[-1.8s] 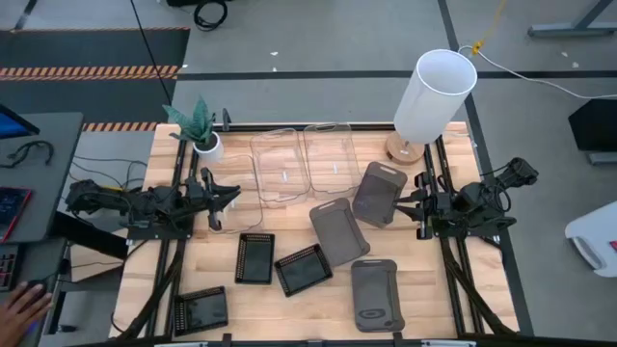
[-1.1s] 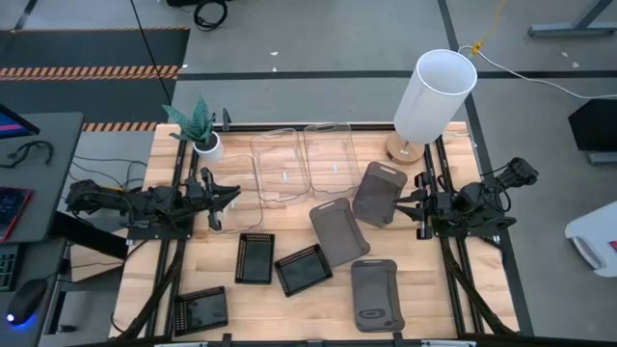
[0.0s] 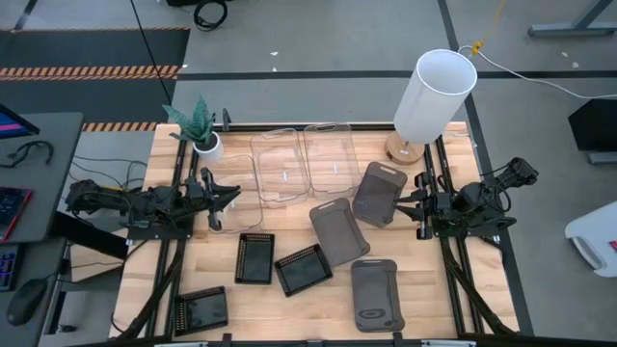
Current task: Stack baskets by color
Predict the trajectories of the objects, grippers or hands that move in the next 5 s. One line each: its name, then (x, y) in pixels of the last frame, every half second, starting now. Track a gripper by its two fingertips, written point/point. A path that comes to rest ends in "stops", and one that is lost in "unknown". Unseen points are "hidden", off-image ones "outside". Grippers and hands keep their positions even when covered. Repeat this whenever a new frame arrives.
robot's right gripper: (392, 206)/(392, 201) (393, 202)/(394, 197) (414, 169)/(414, 165) (407, 165)/(409, 161) (396, 171)/(397, 169) (383, 183)/(384, 180) (368, 210)/(368, 207) (361, 239)/(362, 232) (377, 262)/(379, 251) (379, 269)/(381, 259) (380, 266)/(381, 260)

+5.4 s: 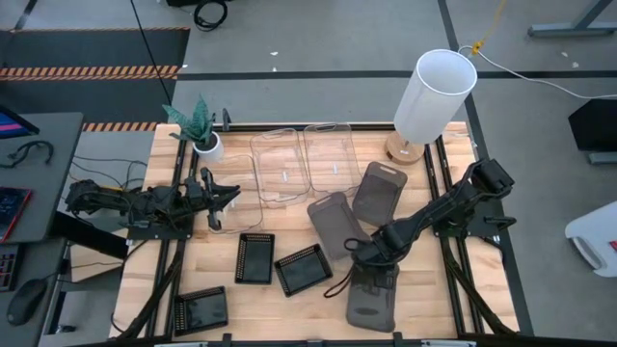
gray translucent basket: (372, 296) (390, 282) (388, 222) (387, 185) (385, 181) (384, 186) (381, 194) stops
robot's right gripper: (384, 267)/(384, 266) (396, 253)/(396, 253) (403, 194)/(403, 194) (407, 163)/(407, 163) (401, 164)/(401, 164) (399, 169)/(399, 169) (397, 177)/(397, 177) (399, 183)/(402, 177) (378, 187)/(380, 180) (356, 205)/(357, 197) (341, 241)/(340, 231)

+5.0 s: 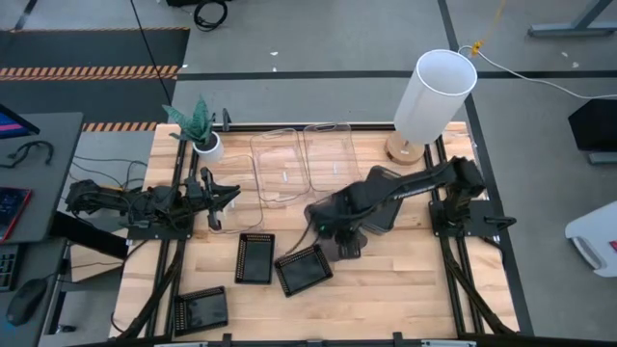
gray translucent basket: (381, 198) (381, 198) (381, 198) (381, 198) (384, 197) (395, 196) stops
gray translucent basket: (380, 200) (380, 200) (380, 200) (380, 200) (383, 199) (395, 198) stops
gray translucent basket: (335, 227) (335, 227) (335, 227) (335, 227) (336, 228) (340, 228) (339, 221) (360, 203) (391, 191) (398, 189) (398, 191)
robot's right gripper: (341, 241)/(340, 231) (344, 260)/(342, 250) (345, 264)/(343, 254) (343, 264)/(341, 255) (343, 262)/(342, 257) (346, 263)/(345, 263) (346, 261)/(346, 261) (359, 243)/(359, 243) (385, 227)/(385, 227) (395, 218)/(395, 218) (388, 222)/(389, 221)

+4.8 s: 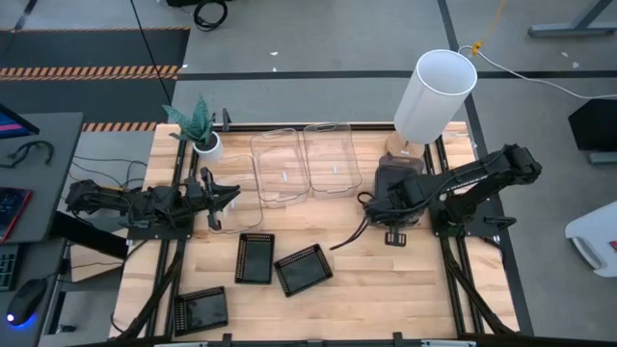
clear plastic basket: (281, 167) (281, 167) (281, 167) (281, 167) (281, 167) (281, 167) (281, 167) (281, 167) (280, 165) (280, 155) (283, 137)
robot's right gripper: (390, 221)/(390, 220) (388, 223)/(388, 220) (380, 220)/(381, 215) (348, 222)/(348, 217) (309, 209)/(308, 203) (289, 201)/(286, 189) (286, 207)/(282, 194) (284, 206)/(282, 197) (285, 203)/(285, 202) (284, 194)/(284, 193) (286, 177)/(286, 176)

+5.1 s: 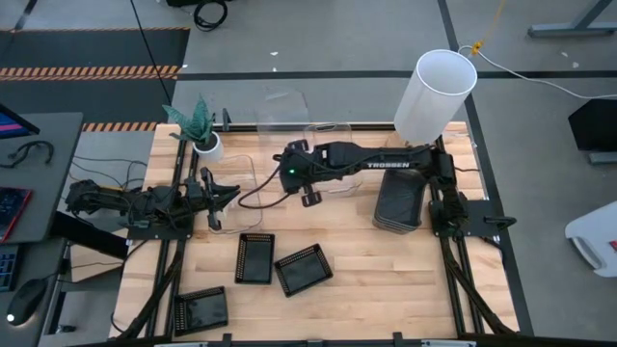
clear plastic basket: (284, 132) (308, 138) (328, 143) (332, 154) (333, 160) stops
robot's left gripper: (239, 188)/(240, 191) (239, 188)/(240, 191) (239, 187)/(240, 191) (239, 188)/(240, 191) (239, 188)/(240, 191) (239, 188)/(240, 191) (239, 187)/(239, 189) (245, 188)/(245, 189) (249, 208)/(250, 215) (246, 228)/(247, 237) (246, 221)/(248, 235)
robot's right gripper: (293, 176)/(292, 176) (314, 179)/(314, 178) (335, 180)/(335, 179) (336, 190)/(336, 187) (332, 195)/(332, 187) (336, 194)/(336, 186) (358, 197)/(358, 188) (371, 204)/(370, 195) (379, 204)/(378, 196) stops

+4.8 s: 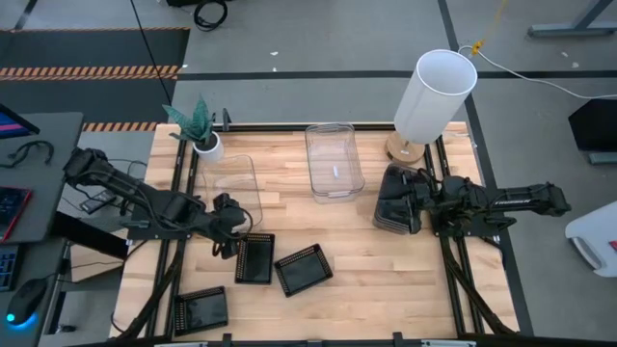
clear plastic basket: (334, 161) (334, 161) (334, 161) (334, 161) (334, 161) (334, 161) (334, 161) (332, 162) (327, 165) (321, 168) (317, 170)
clear plastic basket: (334, 163) (334, 163) (334, 163) (334, 163) (334, 163) (334, 163) (334, 163) (332, 164) (327, 167) (321, 170) (317, 172)
clear plastic basket: (232, 194) (232, 194) (232, 185) (247, 169) (280, 150) (311, 140) (326, 139) (331, 149) (325, 156) (320, 163) (317, 167)
robot's left gripper: (247, 221)/(249, 234) (244, 224)/(247, 235) (246, 221)/(247, 224) (262, 209)/(262, 210) (293, 188)/(293, 189) (319, 181)/(319, 182) (336, 178)/(336, 178) (337, 186)/(337, 187) (319, 197)/(319, 200) (311, 206)/(309, 220) (279, 234)/(278, 243)

